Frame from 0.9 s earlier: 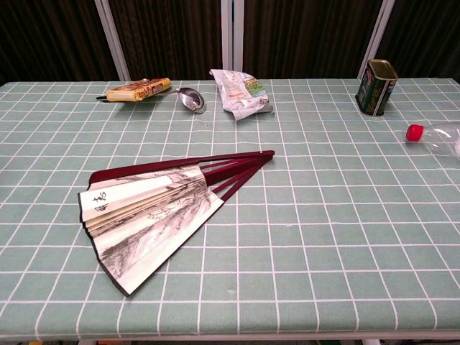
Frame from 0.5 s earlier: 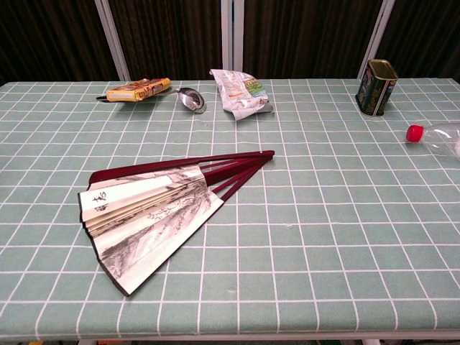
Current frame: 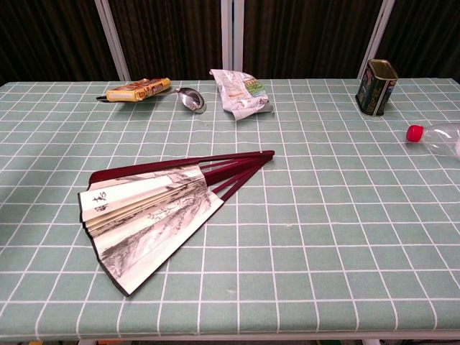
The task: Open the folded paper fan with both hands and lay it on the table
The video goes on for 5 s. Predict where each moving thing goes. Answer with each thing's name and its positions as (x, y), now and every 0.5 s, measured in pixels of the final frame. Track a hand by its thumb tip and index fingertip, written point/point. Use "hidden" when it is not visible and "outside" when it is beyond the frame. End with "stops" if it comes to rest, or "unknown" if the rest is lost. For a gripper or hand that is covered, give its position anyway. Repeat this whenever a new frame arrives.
paper folding fan with dark red ribs: (161, 210) (161, 210) (161, 210) (161, 210) (161, 210) (152, 211) (124, 177) (121, 68) (152, 66) (168, 60) (190, 62)
left robot hand: outside (124, 137)/(154, 103) (170, 162)/(191, 138) (179, 168)/(196, 151) (182, 173)/(195, 159) (179, 172)/(184, 156) (154, 125)/(156, 105) (149, 4)/(151, 0) outside outside outside
right robot hand: outside outside outside outside outside outside outside (407, 145)/(366, 88) (330, 114)/(320, 76) (278, 80)/(289, 60) (316, 41)/(315, 28)

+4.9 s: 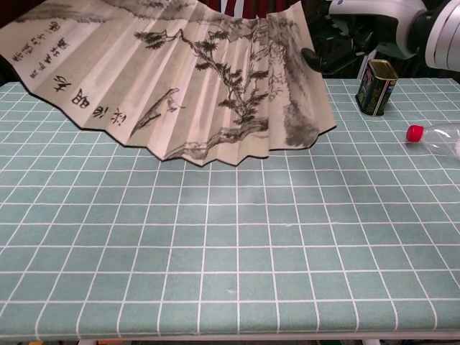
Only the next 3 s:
paper folding fan with dark red ribs: (183, 63) (216, 56) (219, 50) (243, 86) (242, 137) (241, 178) (241, 178)
left robot hand: outside (124, 4)/(119, 0) (132, 22)/(124, 4) (140, 103)/(169, 58) (122, 134)/(171, 69) (107, 159)/(173, 79) outside
right robot hand: (303, 51)/(300, 34) (364, 2)/(374, 0) (383, 2)/(392, 0) (385, 29)/(375, 9) (399, 100)/(380, 42) (410, 157)/(385, 69) outside

